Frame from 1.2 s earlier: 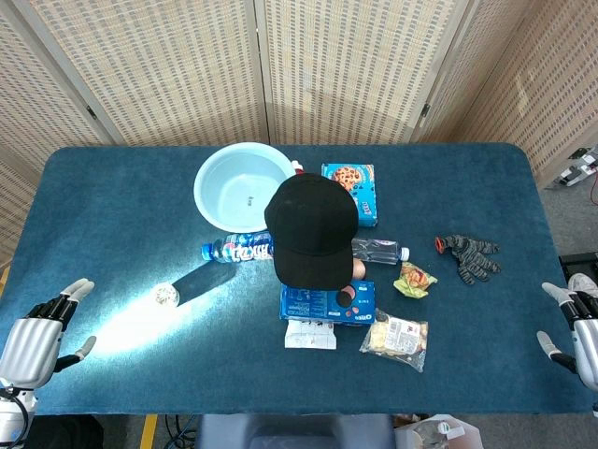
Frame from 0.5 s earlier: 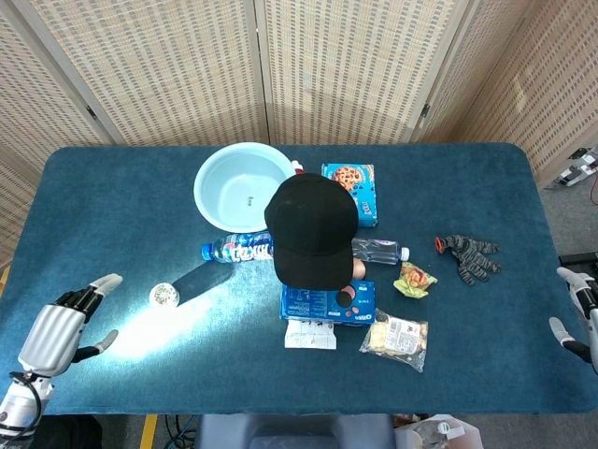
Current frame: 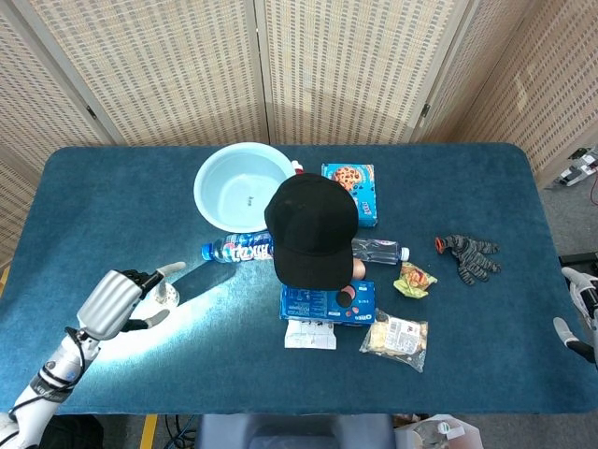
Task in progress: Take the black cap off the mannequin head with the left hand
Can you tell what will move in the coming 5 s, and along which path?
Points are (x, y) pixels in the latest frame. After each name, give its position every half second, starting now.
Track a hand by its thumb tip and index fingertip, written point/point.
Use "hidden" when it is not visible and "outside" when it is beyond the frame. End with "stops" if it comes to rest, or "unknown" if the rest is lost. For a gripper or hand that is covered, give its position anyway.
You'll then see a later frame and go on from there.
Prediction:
black cap: (312, 231) (312, 231) (312, 231) (313, 231) (314, 230) (313, 229) (310, 228) (312, 219) (313, 202) (301, 175) (251, 156)
left hand: (168, 311)/(184, 265) (227, 300)/(246, 270) (272, 297)/(292, 274) (298, 294)/(318, 273) (310, 288)/(325, 268) (309, 287)/(312, 272) (307, 282)/(303, 269) (306, 265)/(304, 253) (307, 236)/(304, 225) (294, 194)/(288, 184) (244, 165)/(233, 159)
right hand: (555, 319)/(562, 269) (556, 320)/(563, 270) (559, 321)/(567, 271) (564, 321)/(572, 272) (567, 321)/(576, 271) stops

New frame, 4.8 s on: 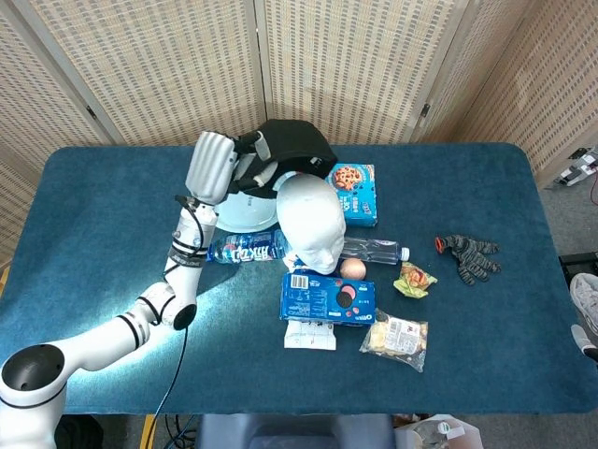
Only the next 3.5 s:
black cap: (285, 157) (212, 154) (155, 187) (136, 217) (142, 231) (147, 237) (148, 245) (148, 251)
left hand: (277, 165)/(266, 158) (206, 165)/(195, 160) (148, 198)/(137, 196) (135, 231)/(125, 228) (153, 256)/(147, 250) (167, 275)/(170, 250) (158, 294)/(168, 240) (145, 303)/(153, 245)
right hand: (573, 326)/(579, 274) (565, 324)/(573, 272) (560, 323)/(569, 272) (558, 323)/(565, 273) stops

